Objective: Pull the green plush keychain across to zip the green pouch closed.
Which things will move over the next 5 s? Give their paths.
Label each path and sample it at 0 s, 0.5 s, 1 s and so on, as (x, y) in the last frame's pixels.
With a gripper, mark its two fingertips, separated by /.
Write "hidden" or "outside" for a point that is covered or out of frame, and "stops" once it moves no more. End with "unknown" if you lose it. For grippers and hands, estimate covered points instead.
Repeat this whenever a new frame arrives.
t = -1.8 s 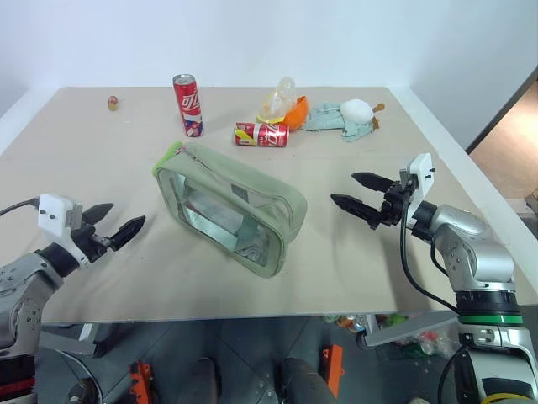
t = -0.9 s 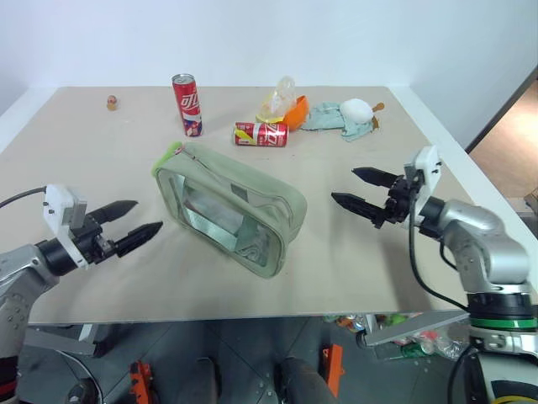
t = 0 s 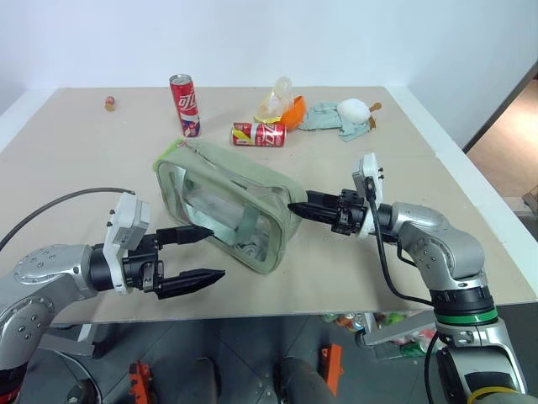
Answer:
green zip pouch with clear window: (230, 205) (240, 201) (250, 198) (255, 196) (254, 196) (260, 199) (265, 202) stops
green plush keychain: (169, 155) (176, 158) (183, 161) (186, 162) (184, 163) (186, 172) (187, 181) (187, 181) (189, 176) (193, 168) (209, 122)
left gripper: (214, 232)/(225, 272) (218, 233)/(229, 273) (221, 233)/(232, 274) (223, 227)/(235, 267) (224, 216)/(237, 254) (222, 207)/(236, 247) (171, 182)/(193, 210) (159, 172)/(180, 187) (183, 176)/(193, 184) (191, 172)/(196, 175) (202, 113)/(206, 117)
right gripper: (294, 193)/(287, 205) (314, 168)/(305, 187) (333, 143)/(323, 169) (334, 148)/(321, 178) (315, 186)/(302, 206) (318, 194)/(312, 201) (325, 192)/(320, 199) (323, 191)/(318, 199) (324, 192)/(319, 199) (326, 195)/(321, 202) (328, 197)/(323, 204)

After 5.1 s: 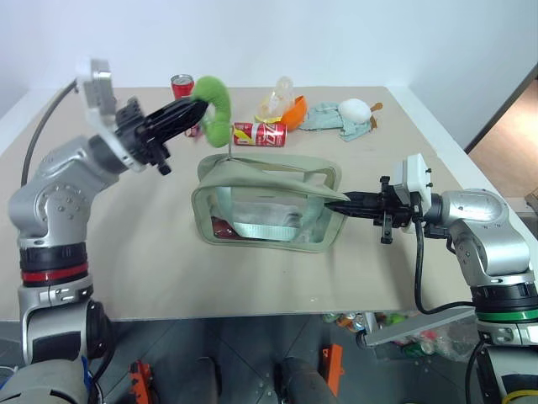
green zip pouch with clear window: (267, 202) (267, 202) (267, 203) (268, 204) (270, 205) (274, 207) (279, 207) (278, 205) (281, 205) stops
green plush keychain: (214, 110) (238, 132) (263, 154) (271, 159) (277, 160) (285, 162) (289, 161) (288, 161) (289, 155) (293, 157) (304, 157)
left gripper: (204, 98)/(208, 104) (216, 134)/(221, 147) (227, 169)/(234, 190) (220, 183)/(227, 201) (218, 185)/(224, 196) (219, 187)/(224, 192) (223, 184)/(229, 189) (223, 180)/(228, 184) (226, 177)/(231, 181) stops
right gripper: (329, 197)/(324, 205) (328, 197)/(323, 204) (327, 196)/(322, 204) (321, 179)/(315, 197) (311, 151)/(302, 185) (289, 105)/(273, 151) (296, 139)/(280, 165) (292, 146)/(282, 158) (317, 140)/(312, 150) (295, 123)/(281, 150) (303, 146)/(296, 156)

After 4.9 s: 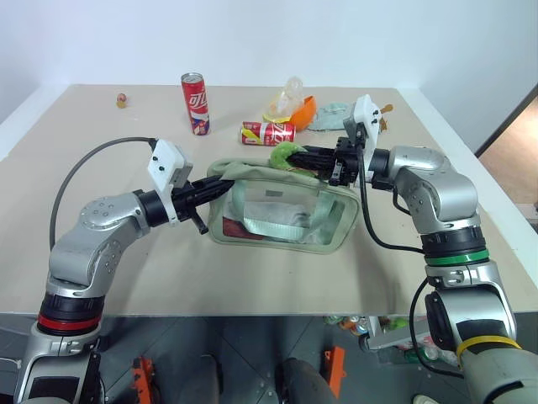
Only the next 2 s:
green zip pouch with clear window: (283, 205) (285, 202) (288, 198) (287, 193) (285, 191)
green plush keychain: (293, 160) (345, 146) (379, 156) (372, 196) hidden
right gripper: (292, 150)/(286, 159) (346, 133)/(339, 143) (379, 144)/(372, 152) (367, 187)/(364, 191) (350, 182)/(345, 192)

